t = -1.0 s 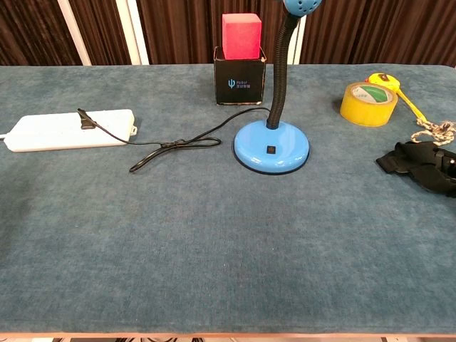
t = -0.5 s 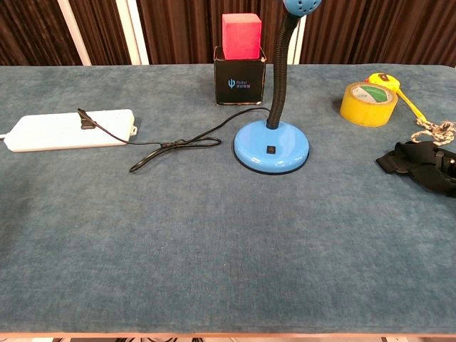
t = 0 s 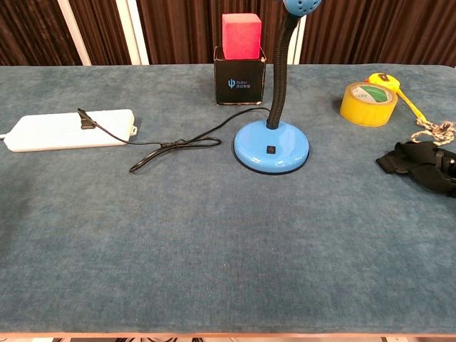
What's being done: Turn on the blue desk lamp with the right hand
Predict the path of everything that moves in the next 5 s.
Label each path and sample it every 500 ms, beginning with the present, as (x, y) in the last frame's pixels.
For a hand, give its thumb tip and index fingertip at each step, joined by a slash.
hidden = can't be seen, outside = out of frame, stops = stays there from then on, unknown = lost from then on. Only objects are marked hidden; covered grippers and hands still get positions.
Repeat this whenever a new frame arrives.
right robot hand: outside outside (418, 143)/(387, 96) (342, 143)/(309, 119) (318, 155)/(286, 133) (303, 162)/(272, 141) (302, 165)/(273, 146) (305, 167)/(276, 147) (300, 169)/(269, 150) (297, 172)/(269, 150) (296, 177)/(267, 151)

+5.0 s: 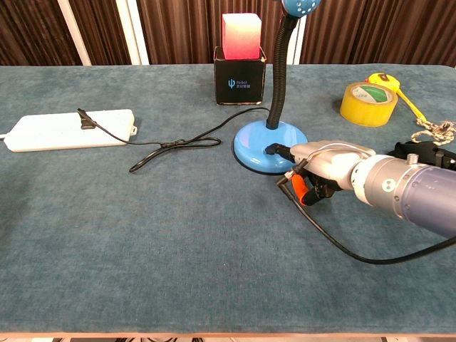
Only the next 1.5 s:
right robot hand: (296, 177)/(267, 151) (299, 168)/(270, 142) (341, 136)/(310, 106) (436, 153)/(401, 93)

